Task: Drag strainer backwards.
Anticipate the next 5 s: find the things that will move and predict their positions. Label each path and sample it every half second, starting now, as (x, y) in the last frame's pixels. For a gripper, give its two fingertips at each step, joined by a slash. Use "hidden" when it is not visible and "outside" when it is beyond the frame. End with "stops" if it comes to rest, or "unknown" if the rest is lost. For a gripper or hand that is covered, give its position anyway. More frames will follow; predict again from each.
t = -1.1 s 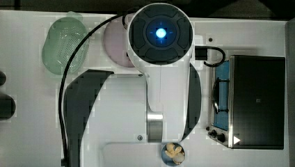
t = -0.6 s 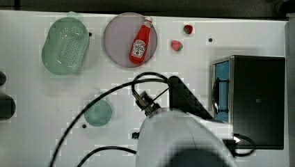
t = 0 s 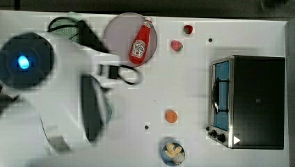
green oval strainer: (65, 46) (65, 46) (65, 46) (65, 51) (63, 59) (62, 67) (60, 81) (60, 96) (60, 111) (59, 123) (58, 131)
gripper: (104, 80)/(84, 56) (68, 91)/(60, 72) (54, 77)/(52, 57) (65, 71)/(66, 52) (63, 81)/(64, 63) (58, 92)/(58, 73) (61, 107)/(62, 88) (60, 121)/(60, 102) (54, 136)/(54, 116) (55, 152)/(55, 132) (51, 155)/(49, 135)

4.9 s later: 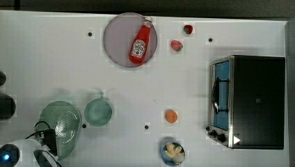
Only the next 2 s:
gripper: (52, 157)/(50, 137) (42, 135)/(35, 114) (91, 92)/(72, 67) (179, 75)/(160, 50) (183, 78)/(163, 55)

